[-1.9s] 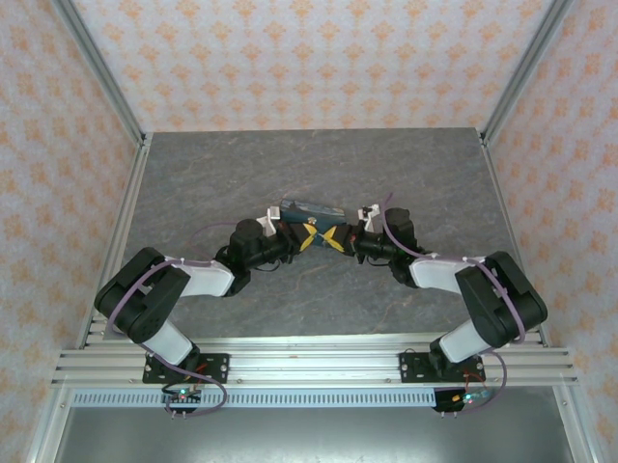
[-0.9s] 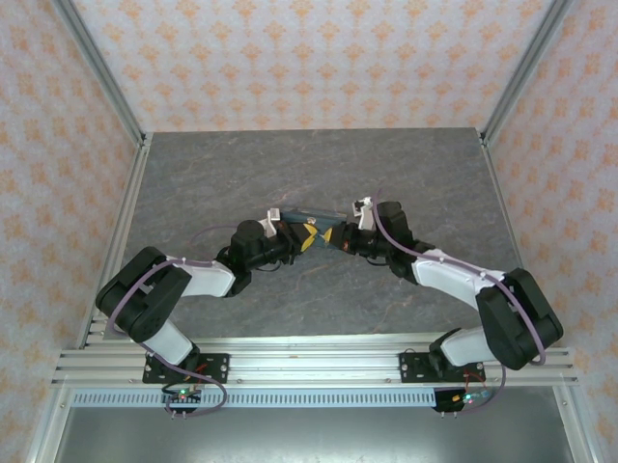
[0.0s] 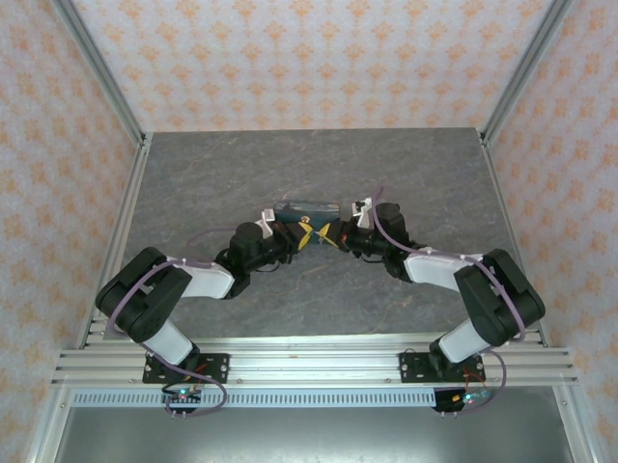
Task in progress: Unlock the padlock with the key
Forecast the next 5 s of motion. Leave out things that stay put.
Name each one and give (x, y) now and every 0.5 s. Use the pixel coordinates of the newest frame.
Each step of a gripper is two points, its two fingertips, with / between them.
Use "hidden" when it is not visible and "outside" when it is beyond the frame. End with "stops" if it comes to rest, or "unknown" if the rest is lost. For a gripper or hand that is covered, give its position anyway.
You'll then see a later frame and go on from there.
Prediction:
Starry Night tin box: (307, 222) (303, 218) (298, 213) (294, 208) (293, 205) (299, 205) stops
small metal key: (320, 234) (316, 231) (312, 233) (308, 235) (307, 236) (310, 237) (312, 237) (310, 241) (312, 240) hidden hidden
robot's left gripper: (311, 231)/(311, 230) (309, 229)/(309, 228) (306, 229)/(307, 228) (302, 231)/(303, 230) (301, 233)/(302, 233) (305, 235)/(306, 235) (311, 261)/(317, 257) (296, 247)/(309, 237) (265, 215)/(283, 198) (260, 209)/(279, 191) (260, 212)/(278, 195)
robot's right gripper: (322, 232)/(322, 232) (318, 229)/(318, 229) (312, 227)/(312, 227) (308, 230)/(308, 230) (305, 234)/(305, 234) (312, 237)/(312, 237) (317, 229)/(317, 229) (318, 226)/(324, 238) (307, 232)/(319, 236) (308, 240)/(321, 240) (305, 236)/(316, 236)

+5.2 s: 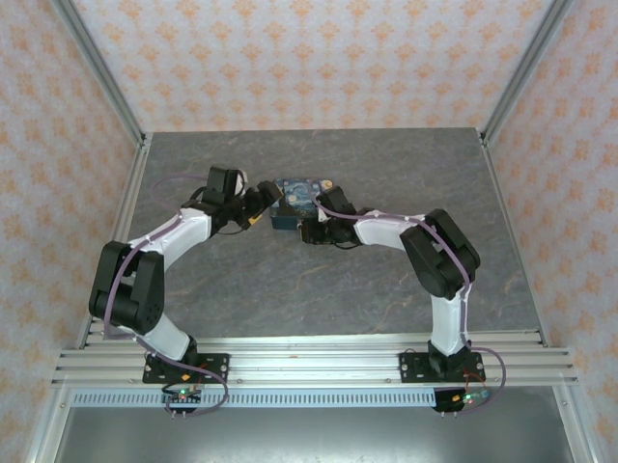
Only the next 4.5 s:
Starry Night tin box: (301, 205) (305, 204) (308, 203) (312, 203) (314, 198) (315, 195) (314, 193) (313, 192) (311, 195) (309, 196)
small blue padlock: (303, 231) (309, 231) (315, 230) (321, 230) (324, 224) (327, 218) (336, 203) (349, 202) (355, 219) (357, 221)
robot's left gripper: (261, 213)/(279, 196) (258, 206)/(278, 189) (259, 209)/(286, 202) (263, 212)/(291, 207) (268, 211)/(294, 206) (273, 209)/(297, 204) (276, 207)/(300, 202) (277, 207)/(301, 202) (263, 215)/(295, 208) (189, 208)/(226, 200)
robot's right gripper: (305, 235)/(314, 235) (309, 235)/(309, 235) (317, 237)/(317, 237) (319, 235)/(319, 235) (324, 229)/(324, 229) (327, 221)/(327, 221) (329, 212)/(329, 212) (345, 201)/(345, 201) (351, 216)/(372, 234) (417, 192)/(449, 208)

